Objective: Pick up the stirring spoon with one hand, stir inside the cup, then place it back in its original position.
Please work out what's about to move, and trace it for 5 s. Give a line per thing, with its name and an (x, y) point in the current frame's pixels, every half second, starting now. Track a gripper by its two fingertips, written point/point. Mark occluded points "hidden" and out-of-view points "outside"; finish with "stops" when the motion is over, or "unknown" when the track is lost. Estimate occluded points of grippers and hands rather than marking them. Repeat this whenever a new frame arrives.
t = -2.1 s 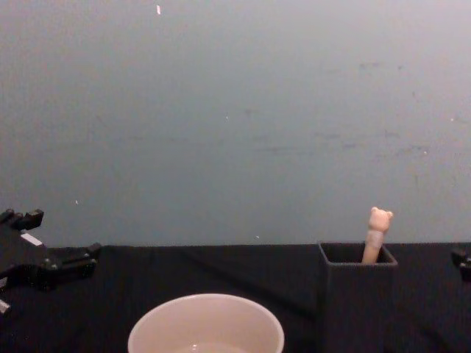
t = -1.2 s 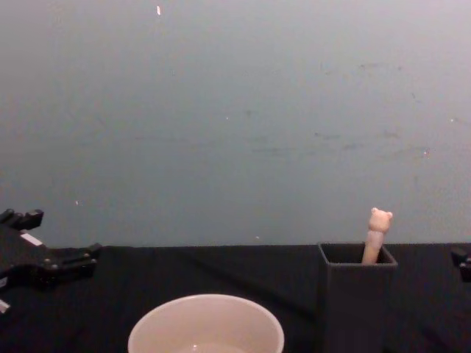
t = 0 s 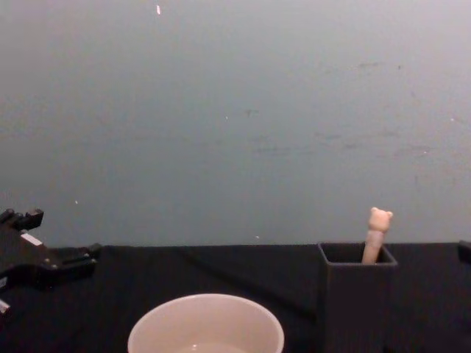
spoon with bear-shaped handle: (364, 289) (364, 289) (364, 289) (364, 289) (365, 288) (366, 287) (367, 286) (371, 266) (375, 241) (379, 216) (348, 192)
robot's right gripper: (465, 250)/outside (437, 248)/outside (380, 235)/(424, 214) (356, 235)/(400, 218) (355, 231)/(399, 216) (358, 230)/(394, 217) (369, 227)/(386, 221) (374, 226)/(384, 222) (375, 218)/(385, 215) (391, 158)/(401, 157) (390, 74)/(400, 77)

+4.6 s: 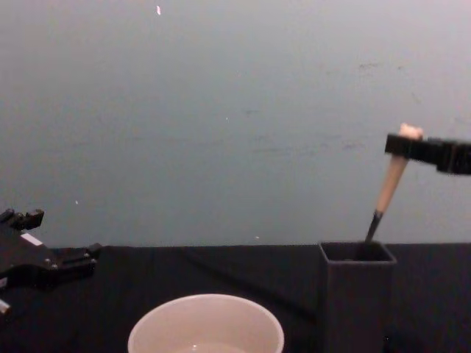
spoon with bear-shaped handle: (380, 211) (340, 188) (303, 179) (273, 230) (243, 280) (202, 307) (193, 290) (234, 285) (223, 290) (197, 296) (197, 290)
robot's right gripper: (393, 145)/(403, 144) (380, 70)/(390, 73) (314, 113)/(324, 113) (272, 184)/(283, 179) (244, 223)/(254, 216) (192, 244)/(204, 235) (181, 230)/(194, 224) (226, 220)/(237, 213) (249, 239)/(259, 231) (190, 259)/(202, 250) (181, 229)/(194, 222)

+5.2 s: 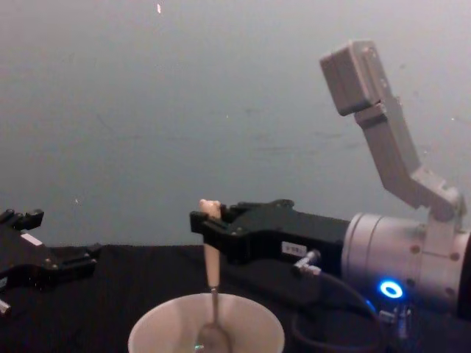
spoon with bear-shaped handle: (213, 281) (249, 295) (223, 315) (180, 304) (226, 287) (249, 296) (215, 319) (188, 304) (212, 299) (236, 295) (244, 289)
robot's right gripper: (199, 220)/(211, 213) (242, 234)/(253, 227) (213, 252)/(225, 244) (168, 245)/(182, 237) (211, 216)/(223, 210) (252, 230)/(263, 224) (205, 262)/(217, 253) (173, 238)/(186, 231) (216, 211)/(228, 206) (242, 229)/(253, 222) (239, 219)/(250, 214)

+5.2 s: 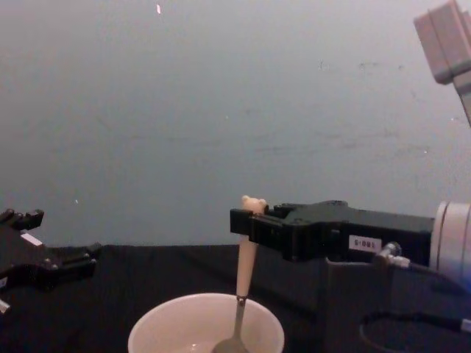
spoon with bear-shaped handle: (244, 286) (255, 259) (306, 188) (377, 166) (383, 205) (371, 245) (363, 273) (362, 276) (366, 281) stops
robot's right gripper: (238, 219)/(250, 214) (252, 189)/(264, 187) (321, 111)/(331, 114) (403, 95)/(411, 99) (397, 136)/(407, 138) (374, 188)/(384, 187) (367, 212)/(376, 211) (366, 215)/(376, 214) (364, 214)/(377, 213) (352, 214)/(385, 211) (348, 213)/(390, 209)

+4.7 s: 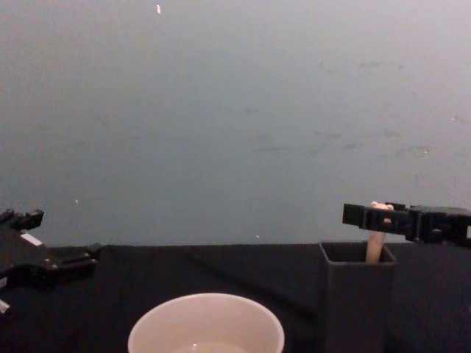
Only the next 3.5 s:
robot's right gripper: (349, 214)/(389, 211) (350, 181)/(394, 179) (401, 152)/(458, 144) (420, 259)/outside (418, 265)/outside stops

